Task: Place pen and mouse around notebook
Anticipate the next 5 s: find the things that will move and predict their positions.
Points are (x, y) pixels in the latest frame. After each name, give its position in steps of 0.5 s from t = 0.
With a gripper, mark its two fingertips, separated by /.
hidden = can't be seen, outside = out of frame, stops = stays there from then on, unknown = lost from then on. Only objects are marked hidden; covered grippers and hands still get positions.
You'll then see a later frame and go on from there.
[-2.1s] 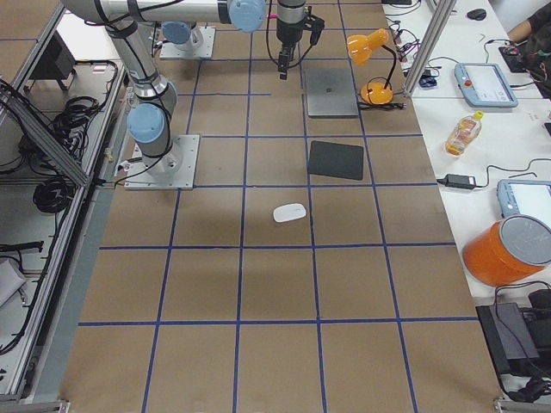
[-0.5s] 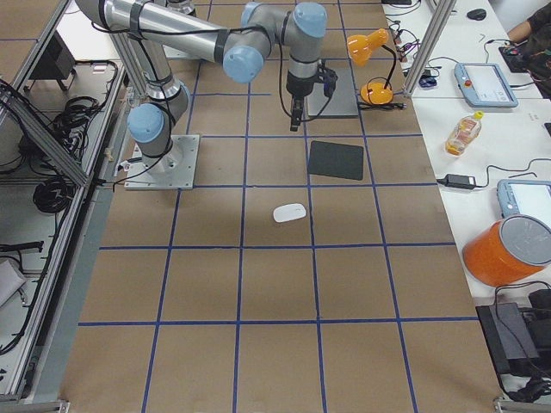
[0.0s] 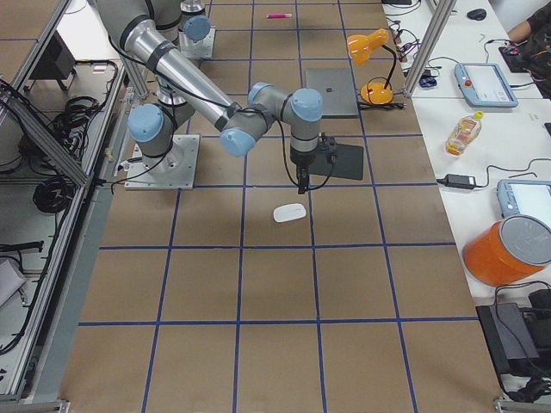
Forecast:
white computer mouse: (289, 213) (289, 213) (289, 213) (289, 213) (289, 213) (289, 213) (296, 209) (306, 203) (321, 184) (337, 166) (345, 155)
pink pen: (279, 15) (279, 15) (279, 15) (280, 15) (283, 14) (286, 12) (285, 33) (284, 56) hidden hidden hidden
robot's left gripper: outside (283, 7)/(283, 15) (283, 15)/(284, 21) (283, 19)/(284, 20) (283, 16)/(284, 17) (288, 14)/(290, 16) (294, 29)/(296, 31) (284, 59)/(287, 60) (277, 85)/(281, 85) (279, 88)/(286, 89) (287, 69)/(305, 71)
robot's right gripper: (299, 176)/(301, 196) (294, 192)/(295, 214) (293, 199)/(295, 221) (292, 202)/(295, 224) (290, 202)/(293, 224) (290, 205)/(292, 223) (291, 207)/(293, 222) (307, 199)/(307, 213) (330, 173)/(329, 185) (347, 156)/(346, 168) (346, 150)/(344, 162)

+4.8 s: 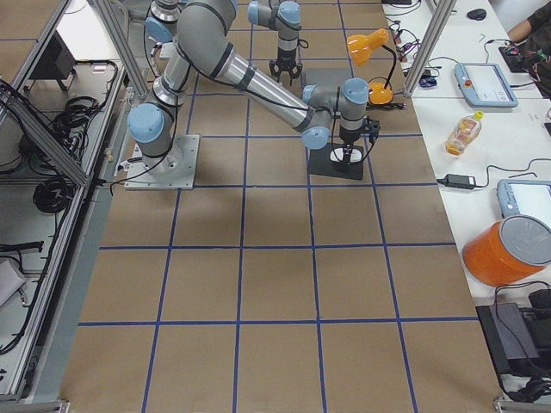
robot's left gripper: (283, 80)/(296, 81) (288, 51)/(305, 57) (290, 13)/(299, 23) outside/(290, 9) outside/(287, 6) outside/(288, 4) outside/(289, 3) outside/(289, 2) outside stops
robot's right gripper: (348, 151)/(346, 162) (344, 151)/(341, 163) (341, 138)/(337, 155) (321, 105)/(317, 122) (299, 74)/(296, 91) (292, 68)/(289, 85) (289, 63)/(286, 80) stops

